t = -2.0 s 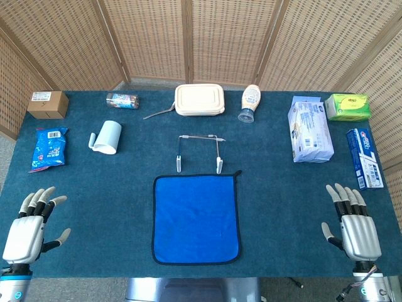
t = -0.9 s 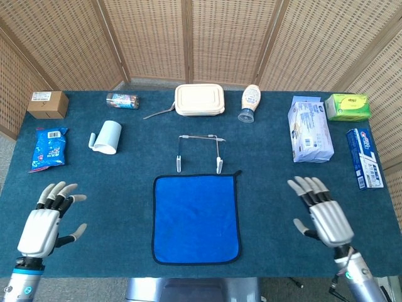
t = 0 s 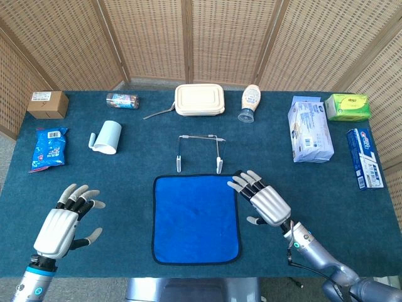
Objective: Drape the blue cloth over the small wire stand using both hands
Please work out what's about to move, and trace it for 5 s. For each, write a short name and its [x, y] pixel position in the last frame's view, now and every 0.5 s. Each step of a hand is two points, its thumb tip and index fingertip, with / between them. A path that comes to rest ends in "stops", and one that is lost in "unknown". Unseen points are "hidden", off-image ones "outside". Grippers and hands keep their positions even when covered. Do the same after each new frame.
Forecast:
left robot hand: [101, 228]/[105, 206] [102, 229]/[106, 206] [100, 229]/[104, 207] [99, 229]/[102, 207] [97, 230]/[100, 208] [95, 231]/[98, 208] [92, 231]/[95, 209] [91, 227]/[94, 208] [102, 220]/[107, 204] [124, 216]/[136, 198] [139, 221]/[158, 202]
right robot hand: [247, 218]/[228, 183] [244, 218]/[222, 186] [240, 219]/[218, 188] [239, 218]/[217, 189] [233, 218]/[207, 190] [226, 217]/[202, 195] [222, 215]/[205, 203] [224, 216]/[215, 211] [229, 218]/[224, 215] stops

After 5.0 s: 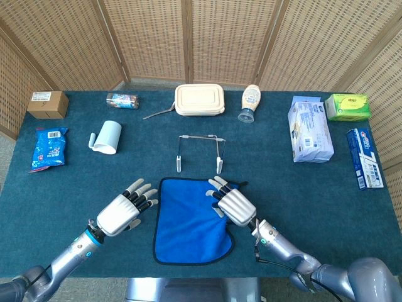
left robot hand: [139, 221]/[158, 202] [150, 228]/[171, 205] [154, 229]/[176, 206] [160, 227]/[182, 205] [165, 226]/[186, 203] [172, 224]/[190, 204] [175, 222]/[188, 209] [177, 220]/[183, 212] [174, 219]/[177, 213] [168, 216]/[172, 210] [159, 205]/[163, 198]
right robot hand: [227, 220]/[222, 216] [227, 220]/[222, 217] [227, 220]/[222, 217] [228, 219]/[223, 216] [229, 219]/[224, 215] [231, 217]/[226, 214] [232, 216]/[227, 213] [232, 215]/[228, 212] [232, 217]/[227, 213] [230, 217]/[226, 214] [227, 211]/[224, 207]

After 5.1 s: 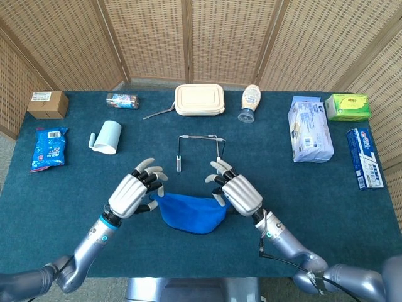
blue cloth with black trim: [193, 212] [188, 187] [185, 165] [186, 148] [186, 138] [188, 133] [192, 134] [190, 139] [189, 141] stops
left robot hand: [156, 203]/[161, 196] [153, 178]/[158, 169] [154, 153]/[158, 144] [161, 136]/[165, 127] [170, 124]/[174, 115] [175, 117]/[177, 109] [176, 121]/[177, 113] [169, 128]/[170, 120] [165, 131]/[166, 123] [164, 133]/[165, 125] [161, 130]/[162, 122]
right robot hand: [227, 209]/[224, 205] [223, 187]/[219, 182] [219, 163]/[216, 157] [220, 146]/[216, 139] [215, 134]/[211, 127] [212, 128]/[208, 121] [213, 128]/[210, 121] [210, 135]/[207, 128] [210, 138]/[207, 131] [215, 139]/[212, 132] [215, 137]/[212, 130]

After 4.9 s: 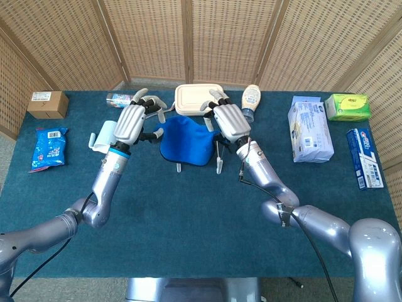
blue cloth with black trim: [187, 141] [188, 143] [188, 143] [194, 144] [198, 144] [200, 144] [201, 145] [201, 145] [202, 146] stops
left robot hand: [162, 130]/[163, 122] [159, 131]/[160, 124] [160, 133]/[161, 125] [167, 135]/[168, 127] [170, 135]/[171, 128] [171, 136]/[171, 128] [171, 136]/[171, 129] [171, 137]/[171, 130] [171, 137]/[172, 130] stops
right robot hand: [214, 137]/[211, 130] [217, 138]/[214, 131] [217, 138]/[214, 131] [222, 137]/[219, 130] [227, 136]/[224, 129] [230, 136]/[227, 129] [232, 137]/[230, 130] [233, 137]/[231, 130] [234, 138]/[231, 131] stops

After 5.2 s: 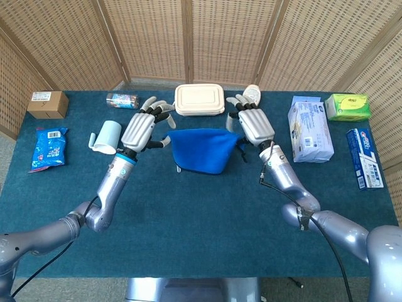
left robot hand: [170, 138]/[174, 127] [167, 140]/[174, 116] [166, 142]/[172, 104] [165, 144]/[169, 102] [165, 145]/[168, 103] [164, 145]/[167, 103] [161, 146]/[163, 102] [148, 150]/[147, 105] [122, 163]/[114, 117] [90, 185]/[76, 139] [65, 207]/[50, 163]
right robot hand: [236, 142]/[230, 131] [236, 144]/[221, 105] [235, 145]/[221, 100] [236, 147]/[223, 101] [237, 148]/[224, 104] [240, 151]/[224, 109] [244, 153]/[227, 113] [253, 156]/[239, 114] [269, 164]/[260, 118] [293, 178]/[292, 130] [317, 194]/[324, 145]

